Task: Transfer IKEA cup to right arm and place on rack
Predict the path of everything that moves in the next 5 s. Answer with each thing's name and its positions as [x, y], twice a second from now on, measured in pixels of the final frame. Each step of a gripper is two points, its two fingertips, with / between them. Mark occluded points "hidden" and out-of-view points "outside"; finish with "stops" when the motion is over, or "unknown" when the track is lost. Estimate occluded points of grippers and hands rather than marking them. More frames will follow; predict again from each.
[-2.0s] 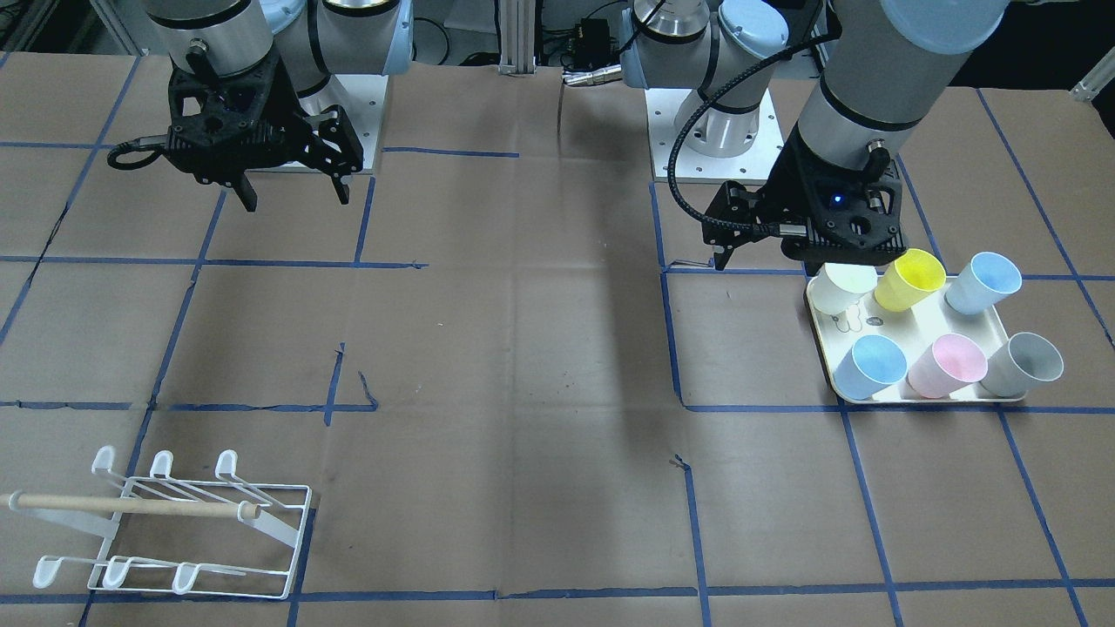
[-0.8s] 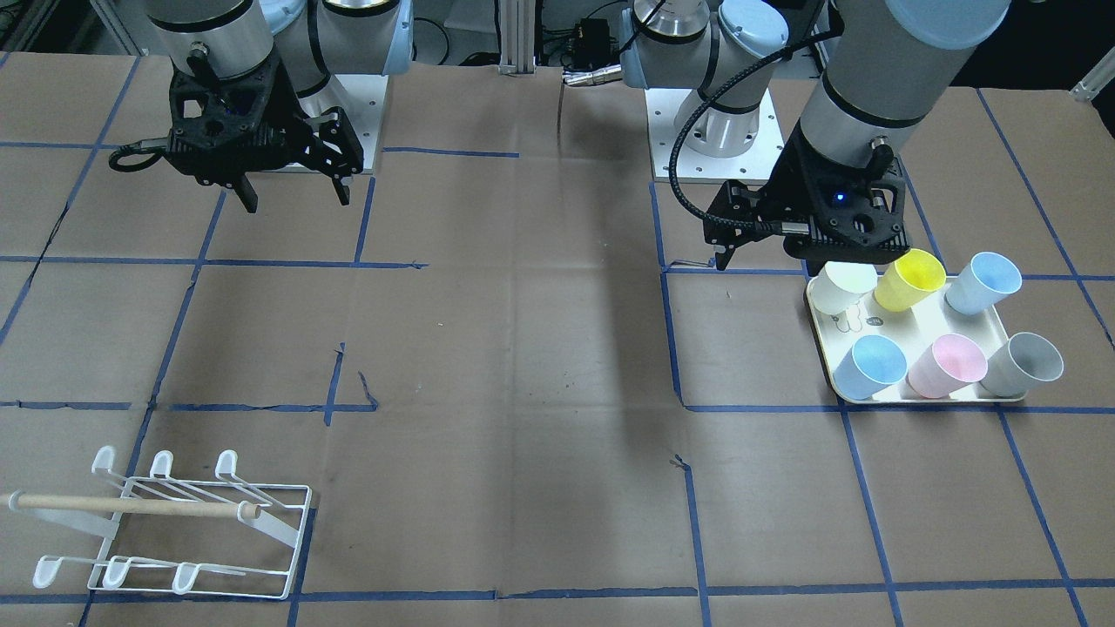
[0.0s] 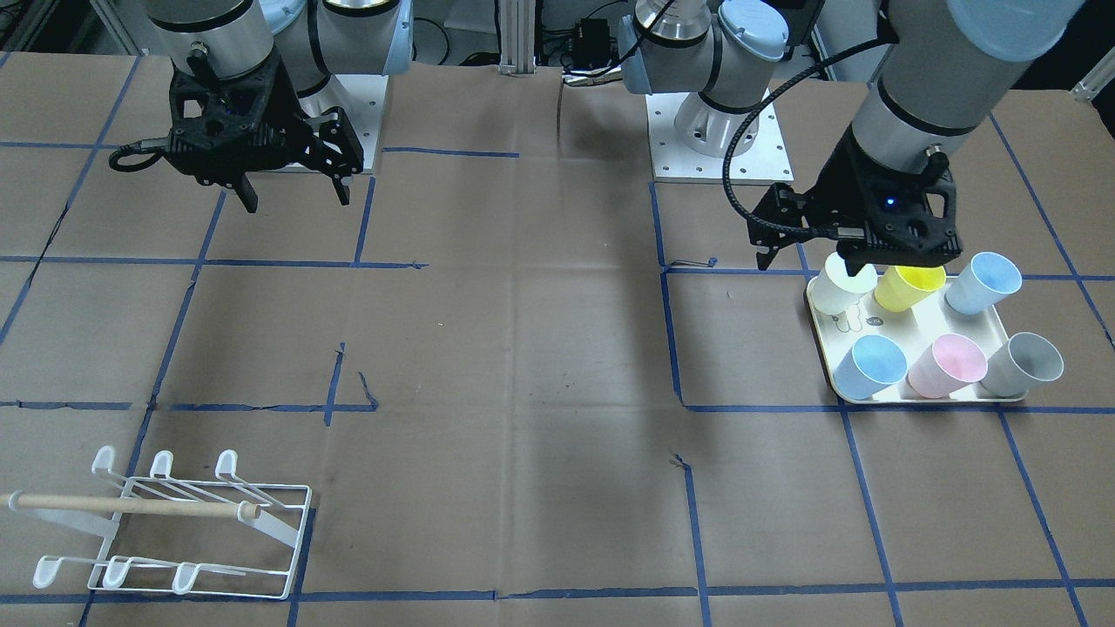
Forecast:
light blue cup: [869, 367] [869, 367] [869, 367] [869, 367] [869, 367] [869, 368] [869, 369] [869, 371] [893, 357] [923, 339] [953, 321]
robot's left gripper: [844, 269]/[764, 264] [907, 257]/[833, 253] [941, 265]/[868, 262] [939, 303]/[868, 298] [918, 336]/[854, 333] [884, 346]/[825, 344] [880, 347]/[823, 346] [880, 352]/[834, 351] [868, 359]/[866, 359] [910, 336]/[908, 336] [950, 290]/[948, 290]
robot's right gripper: [341, 198]/[258, 205] [341, 198]/[258, 205] [341, 198]/[258, 205] [341, 198]/[259, 205] [342, 199]/[260, 206] [341, 199]/[260, 206] [341, 199]/[260, 206] [341, 199]/[260, 206] [342, 199]/[260, 206] [345, 199]/[263, 207] [378, 228]/[301, 235]

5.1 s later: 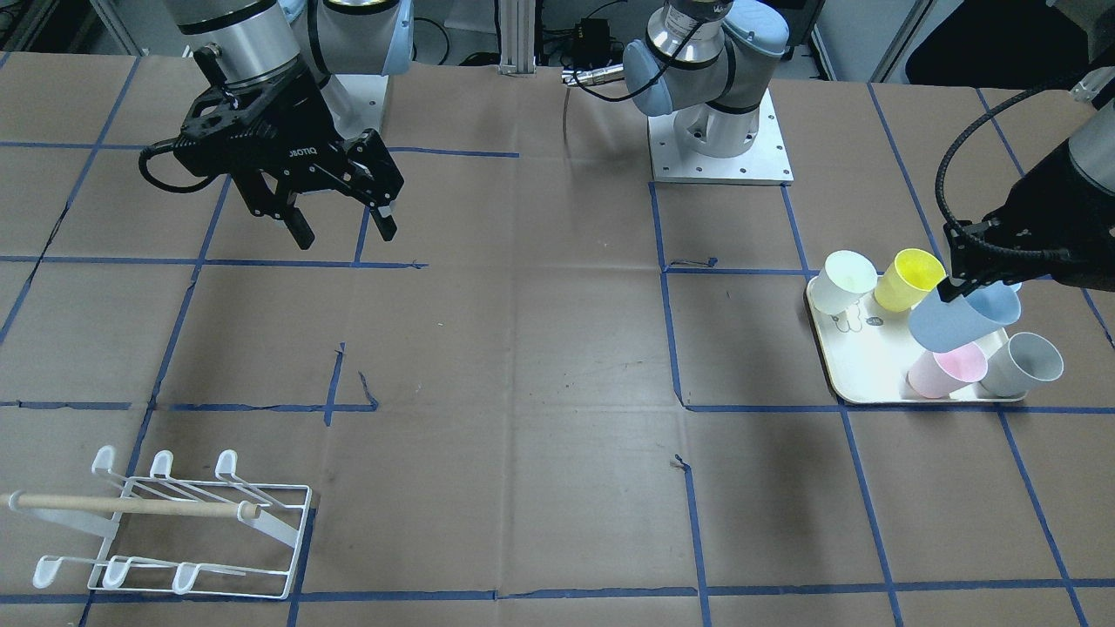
light blue cup: [960, 317] [894, 385] [795, 415] [680, 397] [612, 359] [544, 322] [516, 307] stops
robot's left gripper: [944, 296]/[943, 296] [890, 351]/[888, 350] [790, 386]/[788, 384] [648, 346]/[646, 344] [561, 300]/[560, 299] [522, 274]/[521, 272] stops
robot's right gripper: [385, 233]/[311, 241] [408, 240]/[349, 250] [416, 236]/[382, 249] [424, 229]/[400, 245] [425, 244]/[408, 261] [425, 263]/[413, 273] [421, 276]/[422, 278] [442, 289]/[440, 290] [470, 304]/[462, 303] [490, 307]/[478, 305] [495, 313]/[482, 311]

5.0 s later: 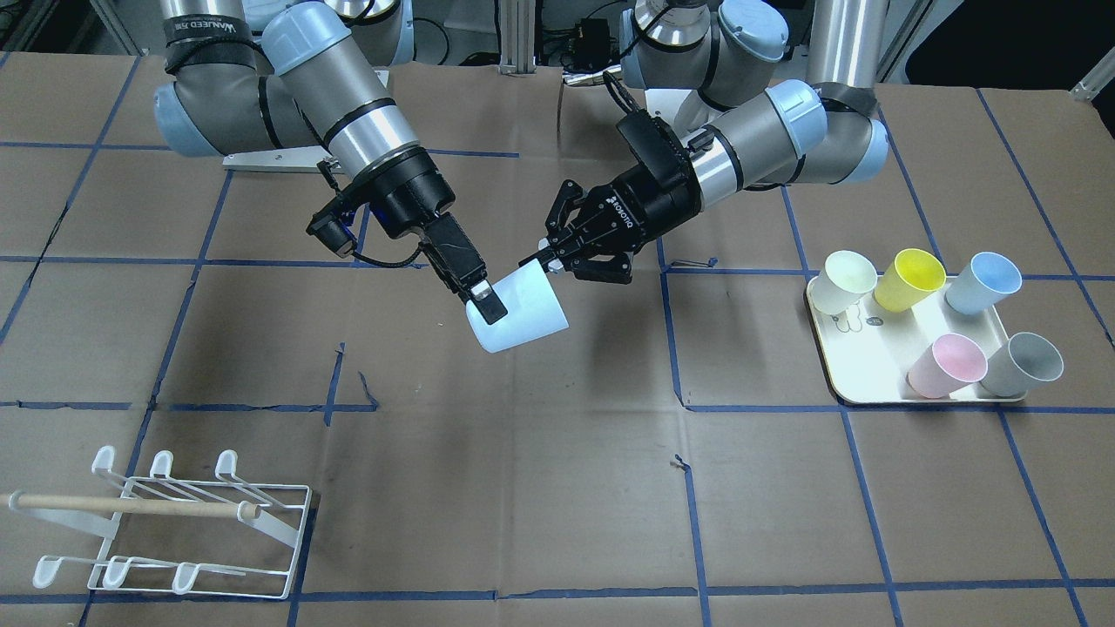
light blue cup: [516, 307] [516, 307] [518, 307] [520, 306] [515, 312] [500, 329] [359, 399] [212, 474] [188, 517] [163, 560] [159, 584]
robot's left gripper: [522, 275]/[521, 273] [522, 275]/[521, 273] [522, 275]/[521, 273] [530, 287]/[516, 262] [552, 299]/[516, 239] [608, 311]/[560, 246] [672, 348]/[611, 285] [785, 441]/[698, 396] [794, 378]/[708, 360] [808, 244]/[723, 237] [828, 221]/[746, 215]
robot's right gripper: [494, 312]/[482, 311] [508, 323]/[493, 320] [513, 328]/[499, 325] [515, 331]/[503, 328] [515, 331]/[503, 328] [500, 347]/[490, 345] [389, 412]/[368, 420] [230, 490]/[168, 504] [136, 602]/[59, 612] [152, 617]/[79, 625] [187, 597]/[120, 604]

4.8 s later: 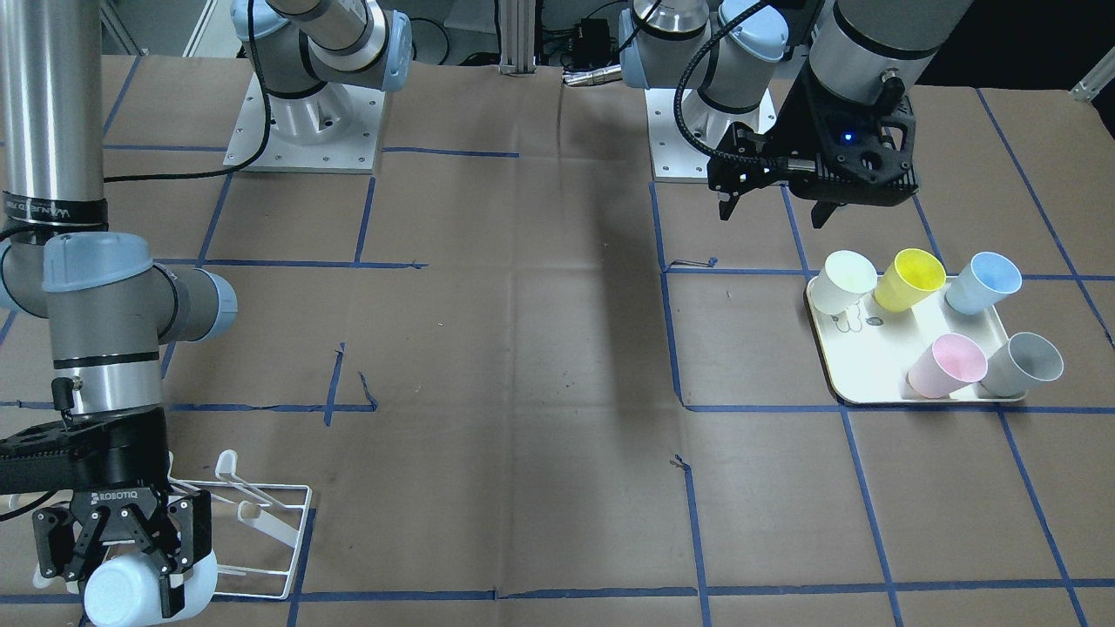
light blue cup: [148, 587] [177, 578] [200, 572] stops
white cup: [843, 282] [843, 282] [843, 282] [843, 282] [843, 282] [843, 282] [844, 283] [846, 285] [875, 288] [932, 292] [981, 299]
robot's left gripper: [812, 223]/[728, 216] [872, 214]/[797, 209] [895, 216]/[828, 211] [899, 223]/[834, 218] [874, 246]/[813, 242] [859, 263]/[803, 262] [847, 270]/[798, 268] [837, 273]/[809, 272] [845, 273]/[844, 273] [920, 257]/[918, 257] [961, 281]/[959, 280]
robot's right gripper: [174, 605]/[105, 612] [202, 588]/[123, 596] [204, 584]/[113, 593] [207, 565]/[106, 580] [267, 494]/[157, 519] [327, 454]/[241, 475] [331, 440]/[272, 453] [354, 421]/[311, 435] [394, 355]/[364, 366] [396, 303]/[383, 313] [396, 303]/[385, 311]

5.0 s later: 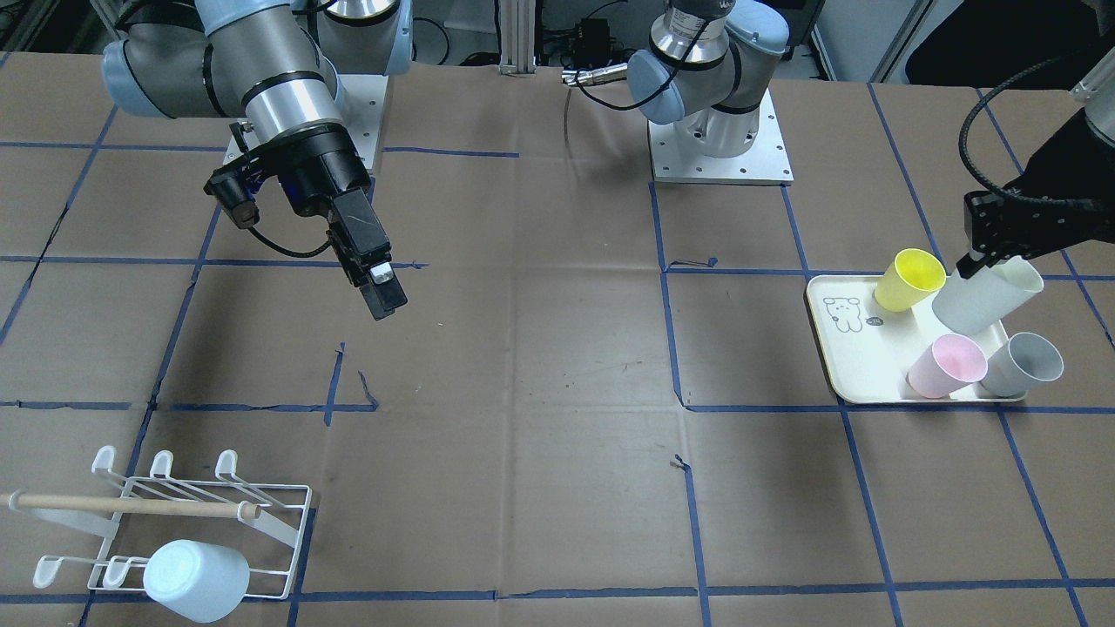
white cup: [986, 296] [914, 342] [842, 389] [771, 435] [669, 406] [567, 376] [549, 370] [541, 367] stops
robot's left gripper: [962, 275]/[960, 275] [945, 347]/[943, 346] [859, 389]/[857, 387] [756, 393]/[754, 390] [647, 370]/[646, 368] [568, 342]/[567, 340] [544, 337]/[544, 335] stops
robot's right gripper: [396, 303]/[385, 311] [392, 308]/[381, 314] [391, 310]/[380, 315] [389, 311]/[378, 316] [390, 311]/[381, 315] [403, 304]/[400, 307] [434, 295]/[428, 297] [455, 311]/[451, 309] [490, 342]/[483, 336] [495, 359]/[487, 351] [502, 377]/[493, 366]

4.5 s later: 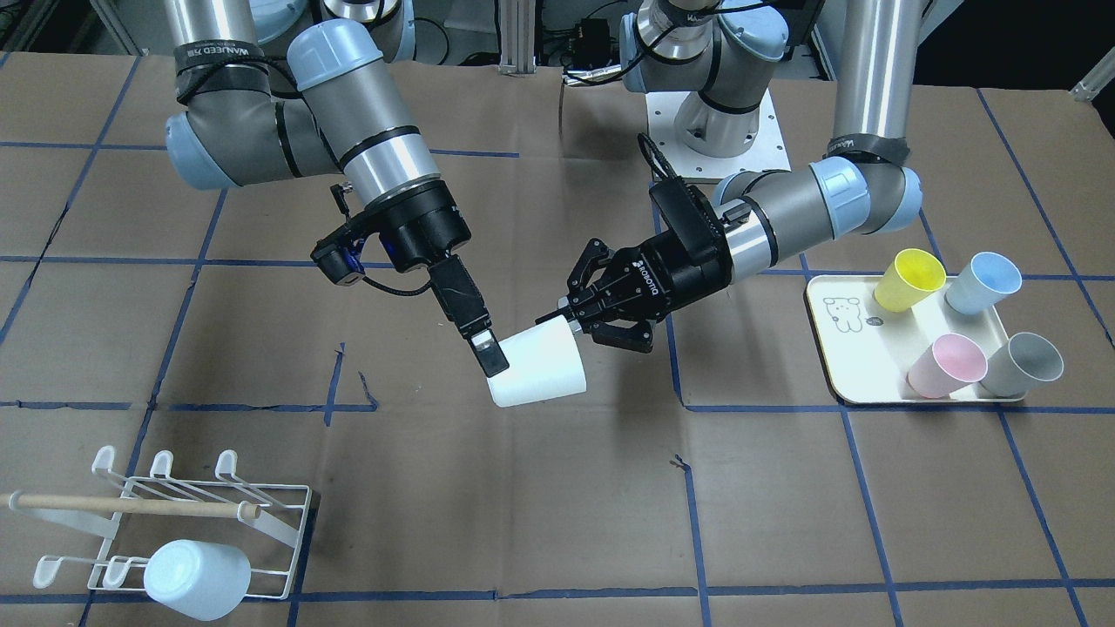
white cup: [535, 364] [535, 364] [535, 364] [535, 364] [541, 365] [546, 365] [539, 372] [499, 395] [440, 422] [298, 464] hidden
robot's left gripper: [538, 332]/[537, 330] [538, 332]/[537, 330] [538, 332]/[537, 330] [538, 331]/[537, 328] [548, 347]/[533, 314] [556, 355]/[533, 305] [576, 363]/[541, 292] [648, 389]/[600, 317] [751, 445]/[683, 381] [840, 513]/[760, 475] [813, 464]/[734, 449]
robot's right gripper: [495, 360]/[487, 351] [502, 377]/[493, 366] [519, 377]/[507, 366] [523, 378]/[511, 367] [524, 381]/[514, 372] [527, 380]/[517, 372] [527, 380]/[517, 372] [500, 398]/[492, 389] [429, 431]/[420, 424] [300, 467]/[266, 470] [113, 513]/[39, 522]

